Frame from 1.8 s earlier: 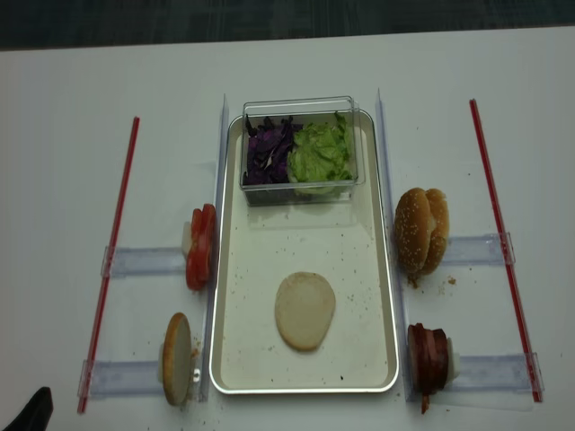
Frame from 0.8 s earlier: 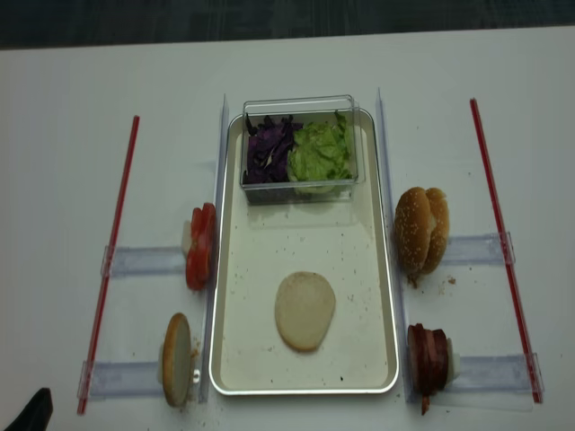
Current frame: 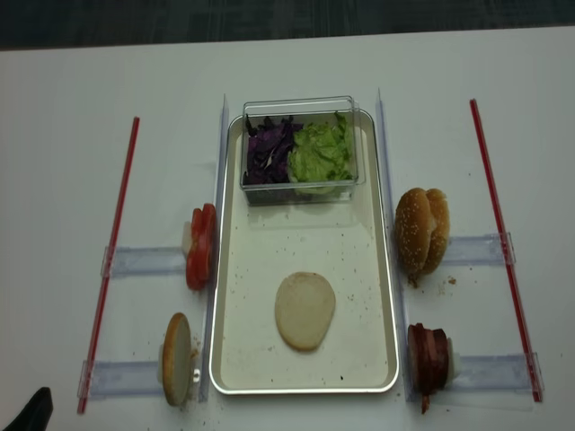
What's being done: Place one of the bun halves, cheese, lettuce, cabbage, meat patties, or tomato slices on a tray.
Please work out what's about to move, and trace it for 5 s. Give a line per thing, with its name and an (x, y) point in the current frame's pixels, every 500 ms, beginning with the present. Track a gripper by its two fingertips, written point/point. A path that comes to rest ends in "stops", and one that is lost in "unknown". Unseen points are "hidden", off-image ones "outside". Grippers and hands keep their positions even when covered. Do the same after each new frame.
right gripper: outside outside (500, 78)/(558, 74) (476, 107)/(529, 104) (470, 111)/(522, 110) (469, 113)/(519, 110) (429, 111)/(478, 99) (379, 127)/(425, 107) (327, 155)/(369, 129) (314, 161)/(355, 134) (310, 157)/(351, 130)

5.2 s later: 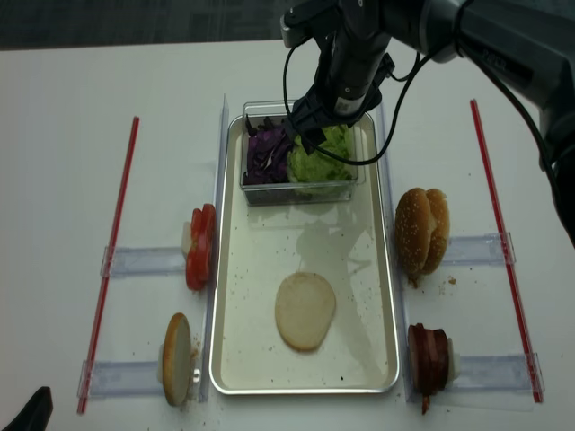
right gripper: (308, 154)/(349, 127) (307, 157)/(346, 131) (306, 160)/(343, 135) (306, 162)/(341, 139) (308, 163)/(341, 141) (310, 164)/(340, 144) (313, 166)/(339, 147) (315, 166)/(338, 148) (315, 144)/(332, 131) (322, 161)/(337, 148) (325, 159)/(332, 152)

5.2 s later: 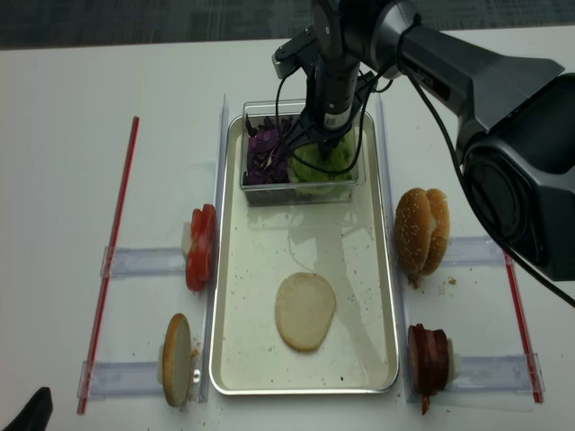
green lettuce leaf: (322, 152) (321, 143) (316, 130) (312, 122) (311, 117) (306, 110) (299, 135) (307, 188) (304, 244) (294, 278) (296, 283)
right gripper: (326, 158)/(331, 154) (325, 144)/(328, 140) (316, 126)/(320, 122) (310, 115)/(314, 112) (310, 110)/(313, 107) (305, 102)/(309, 98) (298, 126)/(302, 122) (307, 177)/(311, 174) (304, 235)/(308, 232) (292, 271)/(296, 267) (293, 276)/(296, 272)

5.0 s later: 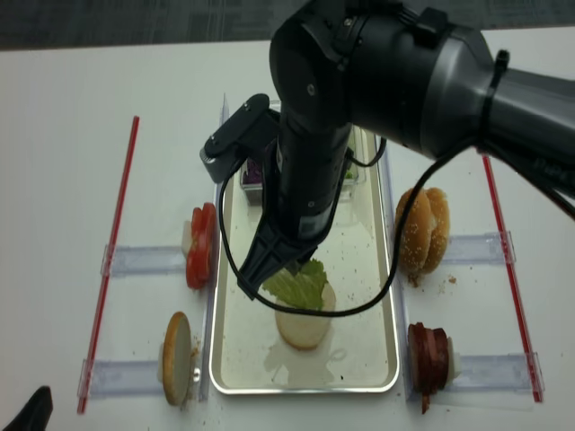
green lettuce leaf: (296, 283) (300, 294) (302, 303) (302, 308) (301, 309) (301, 308) (304, 308) stops
right gripper: (293, 276)/(296, 272) (297, 288)/(301, 284) (299, 297)/(303, 294) (299, 303)/(303, 299) (298, 304)/(302, 300) (298, 302)/(301, 299) (301, 302)/(305, 298) (301, 300)/(305, 296) (300, 300)/(305, 294) (294, 307)/(313, 279) (289, 314)/(321, 264)

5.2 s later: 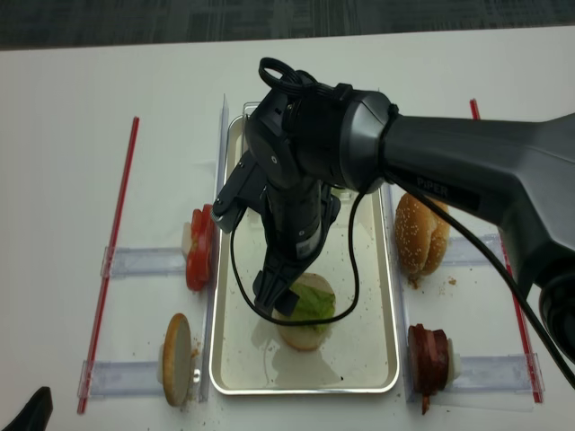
right gripper: (287, 316)/(323, 259) (294, 316)/(328, 257) (296, 306)/(330, 245) (287, 273)/(328, 214) (298, 249)/(342, 193) (347, 199)/(396, 154) (403, 150)/(459, 117) (456, 126)/(520, 109) (487, 121)/(551, 107) (491, 112)/(557, 98) (501, 93)/(565, 80)

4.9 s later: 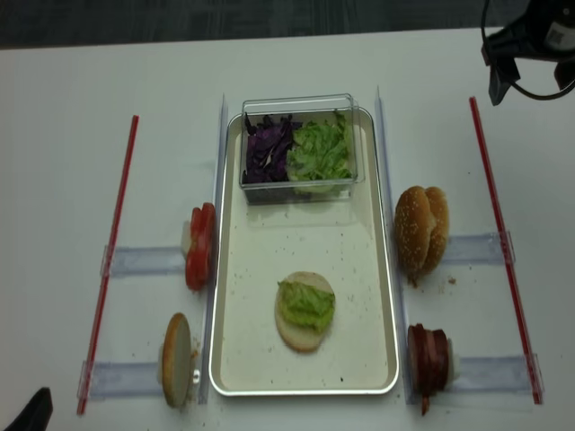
right gripper: (495, 105)/(562, 91) (532, 35)/(573, 27) outside outside outside outside outside outside outside outside outside

